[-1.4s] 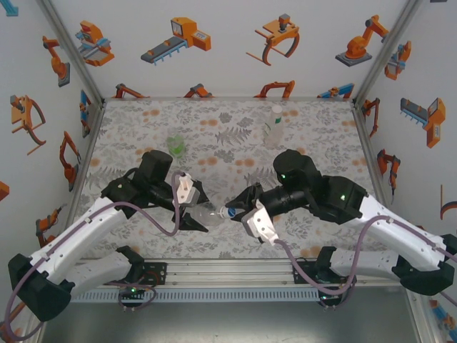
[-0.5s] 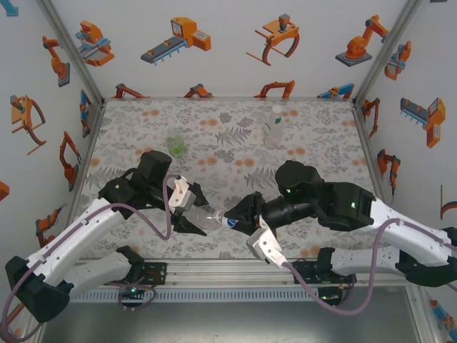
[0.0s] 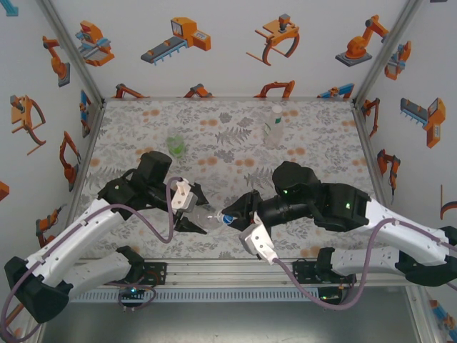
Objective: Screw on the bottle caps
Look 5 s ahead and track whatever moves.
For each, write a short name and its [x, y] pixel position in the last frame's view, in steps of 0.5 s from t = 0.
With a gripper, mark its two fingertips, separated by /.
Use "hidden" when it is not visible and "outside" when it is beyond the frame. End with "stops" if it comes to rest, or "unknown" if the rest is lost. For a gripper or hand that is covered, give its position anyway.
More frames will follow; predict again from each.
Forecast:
clear plastic bottle: [205, 217] [205, 218] [204, 218] [204, 218] [202, 208] [199, 188] [195, 177] [194, 175] stops
white and blue bottle cap: [226, 218] [226, 219] [226, 220] [225, 219] [222, 206] [219, 179] [218, 164] [217, 162] hidden hidden hidden
robot's left gripper: [216, 212]/[208, 230] [215, 212]/[208, 230] [215, 212]/[207, 231] [214, 213]/[206, 232] [213, 205]/[208, 224] [205, 179]/[209, 196] [199, 170]/[206, 186] [202, 169]/[208, 185] [200, 165]/[207, 181] stops
robot's right gripper: [226, 234]/[220, 223] [227, 234]/[222, 224] [228, 234]/[223, 223] [227, 233]/[222, 221] [222, 217]/[220, 204] [216, 171]/[220, 162] [222, 149]/[227, 150] [232, 146]/[236, 150] [240, 158]/[248, 158] [238, 179]/[245, 177] [239, 182]/[249, 179]

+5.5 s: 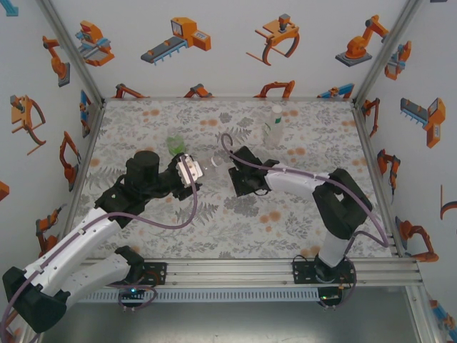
clear plastic bottle: [196, 173] [196, 173] [196, 173] [196, 173] [196, 173] [196, 173] [196, 173] [196, 173] [200, 179] [205, 189] [208, 204]
robot's left gripper: [201, 164]/[207, 180] [201, 164]/[208, 180] [201, 165]/[208, 181] [201, 165]/[208, 181] [201, 165]/[208, 181] [201, 164]/[208, 181] [201, 164]/[208, 180] [201, 164]/[208, 181] [205, 169]/[210, 186] [212, 181]/[213, 199] [213, 192]/[213, 211]

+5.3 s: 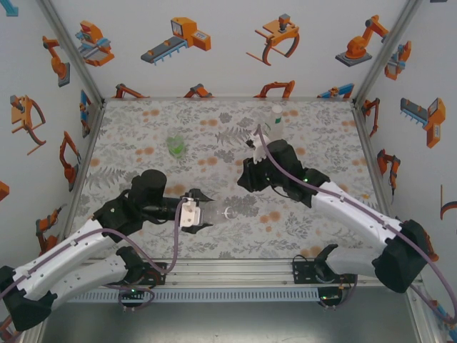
clear plastic bottle: [209, 213] [206, 204] [207, 202] [208, 203] [209, 204] [209, 205] [207, 204] [206, 201] [206, 199] [209, 197] [211, 198]
white and blue bottle cap: hidden [243, 192] [239, 196] [234, 200] [231, 202] [231, 204] [228, 201] [226, 198] [225, 195] [229, 193] [232, 195]
robot's left gripper: [218, 205]/[216, 225] [210, 194]/[211, 212] [210, 196]/[211, 214] [212, 196]/[213, 214] [213, 197]/[214, 215] [213, 200]/[213, 218] [211, 198]/[212, 216] [207, 197]/[209, 213] [205, 194]/[208, 211] [211, 191]/[214, 208] [213, 194]/[215, 211]
robot's right gripper: [236, 170]/[243, 167] [243, 181]/[247, 173] [238, 200]/[238, 188] [233, 203]/[232, 192] [231, 204]/[230, 193] [229, 207]/[227, 196] [224, 197]/[226, 188] [226, 183]/[231, 186] [228, 180]/[231, 185] [230, 171]/[237, 179] [238, 169]/[248, 166]

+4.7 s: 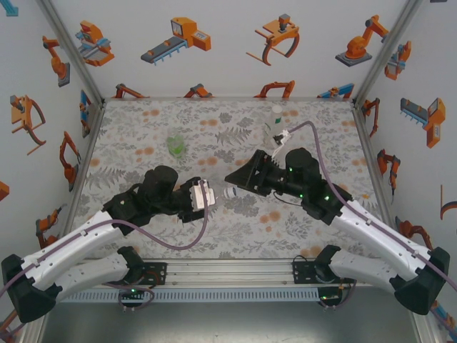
white and blue bottle cap: [231, 192] [233, 196] [234, 200] [234, 202] [232, 197] [230, 193] [230, 193] [233, 193] [234, 195] [235, 198] [235, 199]
robot's left gripper: [212, 192]/[215, 209] [215, 197]/[216, 214] [217, 200]/[217, 218] [217, 200]/[217, 218] [217, 200]/[217, 217] [213, 192]/[215, 209] [212, 192]/[214, 209] [214, 192]/[216, 209] [216, 194]/[218, 212] stops
robot's right gripper: [234, 165]/[243, 171] [240, 182]/[245, 169] [238, 209]/[237, 191] [235, 208]/[233, 194] [233, 203]/[233, 192] [233, 178]/[237, 177] [234, 177]/[238, 182] [238, 170]/[247, 176] [240, 187]/[245, 173] [236, 205]/[234, 188] [233, 204]/[232, 190]

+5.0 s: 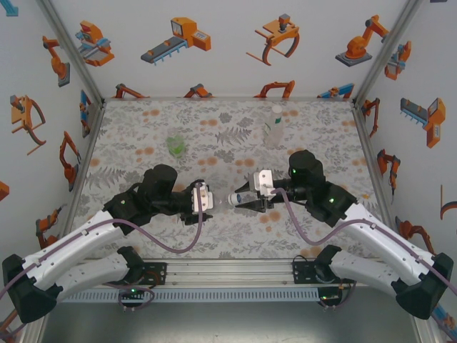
robot's right gripper: [233, 204]/[232, 190] [231, 197]/[232, 187] [233, 179]/[237, 179] [234, 179]/[237, 184] [238, 164]/[246, 164] [240, 204]/[240, 185] [238, 211]/[236, 194] [235, 209]/[234, 194] [234, 207]/[233, 195] [233, 183]/[236, 180] [237, 182]/[240, 187]

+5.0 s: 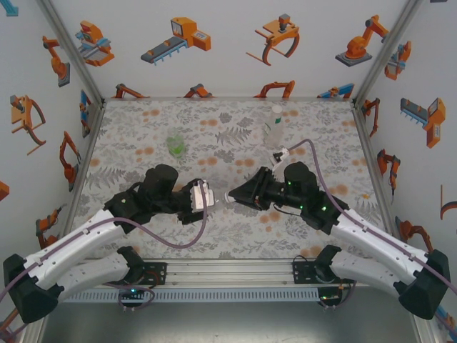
clear plastic bottle: [211, 199] [215, 202] [215, 204] [214, 204] [213, 204] [212, 204] [212, 204] [213, 203] [213, 203] [217, 192] [227, 195]
white and blue bottle cap: [231, 197] [234, 199] [235, 201] [234, 201] [233, 200] [232, 199] [232, 199] [232, 198] [232, 198] [236, 182] [245, 184]
robot's left gripper: [213, 195]/[215, 212] [217, 197]/[218, 215] [219, 200]/[218, 218] [216, 196]/[216, 214] [218, 200]/[217, 218] [218, 201]/[217, 219] [211, 189]/[213, 207] [207, 188]/[211, 204] [216, 197]/[216, 215] [224, 186]/[224, 205] [235, 189]/[232, 209]
robot's right gripper: [237, 182]/[240, 187] [243, 170]/[250, 171] [235, 190]/[238, 175] [234, 208]/[232, 191] [233, 204]/[232, 187] [233, 205]/[232, 193] [226, 176]/[230, 171] [227, 169]/[231, 173] [232, 166]/[238, 164] [236, 171]/[237, 156] [240, 179]/[237, 164]

